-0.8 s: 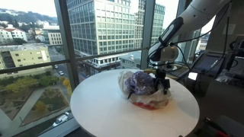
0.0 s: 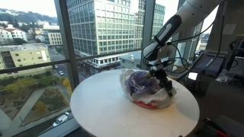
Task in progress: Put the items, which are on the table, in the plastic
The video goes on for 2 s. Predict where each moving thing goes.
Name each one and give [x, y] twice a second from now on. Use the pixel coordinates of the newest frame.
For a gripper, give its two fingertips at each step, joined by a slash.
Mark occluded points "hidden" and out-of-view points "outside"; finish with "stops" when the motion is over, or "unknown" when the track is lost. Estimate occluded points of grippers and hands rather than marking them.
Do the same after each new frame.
white and red plastic bag: [147, 91] [150, 85] [151, 81] stops
gripper: [172, 96]/[170, 96] [177, 86]/[176, 86] [176, 74]/[175, 74] [172, 79]/[168, 80] [169, 75]/[159, 75]

